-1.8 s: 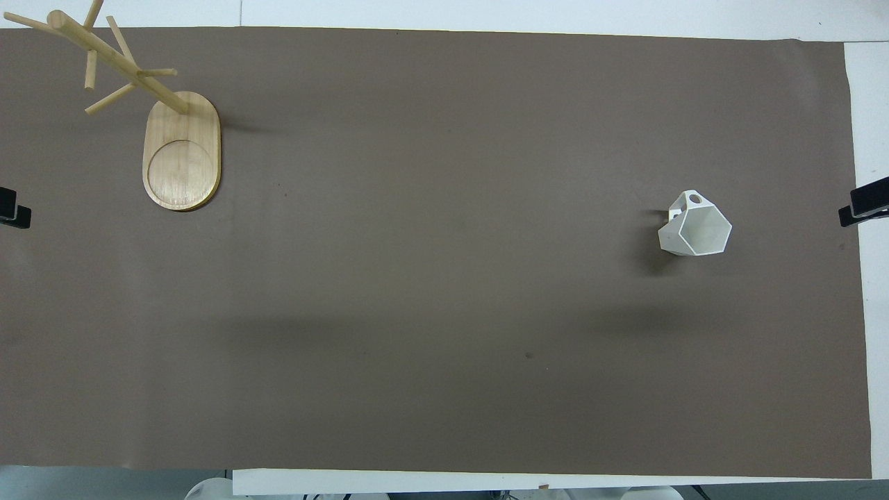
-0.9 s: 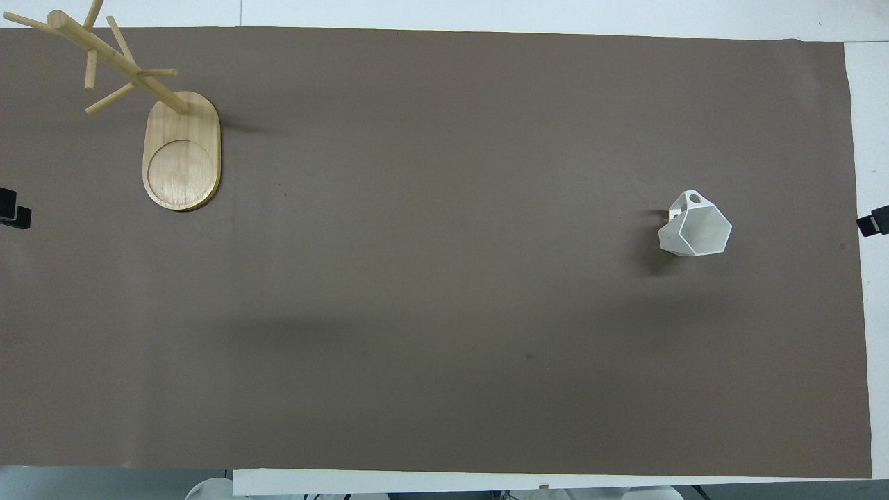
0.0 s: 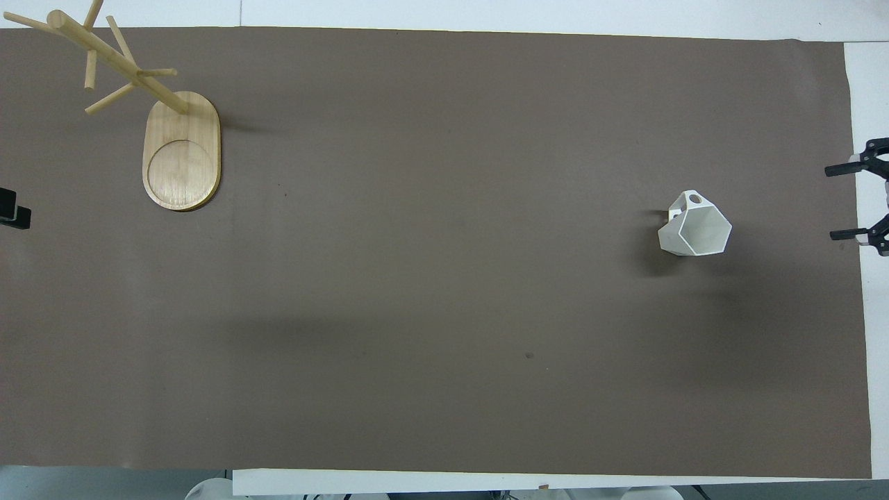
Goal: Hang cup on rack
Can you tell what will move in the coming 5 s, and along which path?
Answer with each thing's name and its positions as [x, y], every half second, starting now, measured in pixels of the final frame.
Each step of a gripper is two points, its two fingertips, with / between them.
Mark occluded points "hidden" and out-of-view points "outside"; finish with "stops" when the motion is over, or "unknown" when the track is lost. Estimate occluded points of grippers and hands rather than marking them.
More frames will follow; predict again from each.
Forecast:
white faceted cup: [694, 226] [694, 226] [694, 226] [694, 226] [694, 226] [694, 226] [691, 226] [661, 207] [544, 164] [390, 163] [304, 187]
robot's left gripper: [18, 219]/outside [18, 219]/outside [18, 219]/outside [18, 219]/outside [17, 219]/outside [15, 219]/outside [14, 219]/outside [14, 219]/outside [14, 219]/outside [16, 218]/outside [137, 196]/[59, 205]
robot's right gripper: [825, 174]/[830, 233] [778, 195]/[790, 249] [733, 206]/[744, 256] [702, 202]/[713, 251] [698, 209]/[709, 257] [684, 209]/[696, 258] [670, 214]/[681, 261] [646, 208]/[656, 248] [529, 141]/[535, 186] [377, 144]/[370, 187] [296, 177]/[287, 223]

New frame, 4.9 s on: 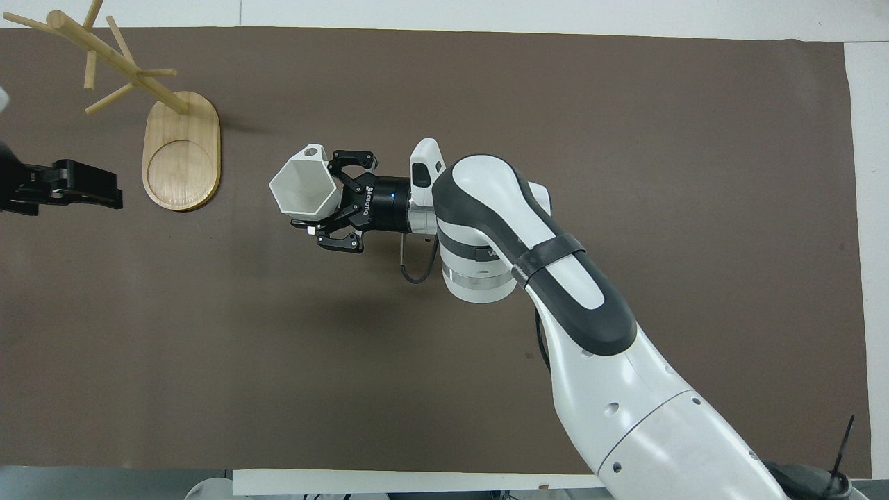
white faceted cup: [306, 186] [295, 192] [292, 192] [292, 193] [292, 190] [293, 186] [297, 182] [287, 175] [235, 122] [228, 130] [220, 123]
robot's left gripper: [109, 199]/[30, 206] [233, 192]/[166, 205] [276, 194]/[215, 207] [271, 205]/[250, 209] [265, 202]/[259, 203] [264, 197]/[261, 198] [270, 194]/[267, 195] [260, 190]/[257, 191] [208, 143]/[205, 144] stops
robot's right gripper: [302, 174]/[293, 220] [290, 181]/[281, 227] [285, 179]/[276, 226] [286, 179]/[276, 226] [286, 177]/[274, 226] [297, 163]/[277, 217] [399, 121]/[389, 176] [517, 127]/[519, 181] [642, 146]/[645, 202] [777, 153]/[752, 211] [858, 192]/[792, 228]

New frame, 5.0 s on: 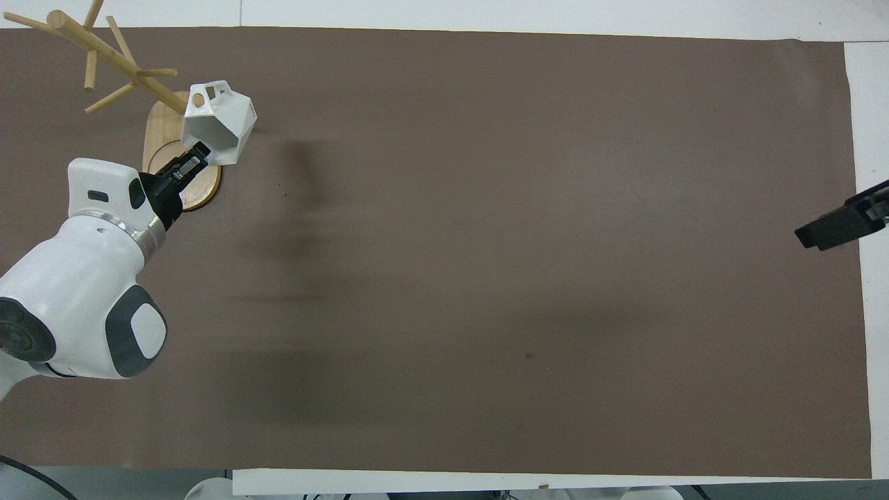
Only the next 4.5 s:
white faceted cup: [219, 122] [206, 104] [199, 88] [196, 89] [185, 95] [179, 94] stops
robot's left gripper: [200, 146]/[199, 147] [190, 129]/[189, 130] [184, 111]/[183, 113] [182, 113]/[180, 115] [171, 121]/[170, 123] [160, 126]/[159, 128] [166, 128]/[156, 143] [142, 133]/[118, 170] [92, 172]/[35, 205] [53, 197]/outside
robot's right gripper: [872, 199]/[803, 235] outside/[821, 243] outside/[813, 241] [888, 228]/[807, 240] stops

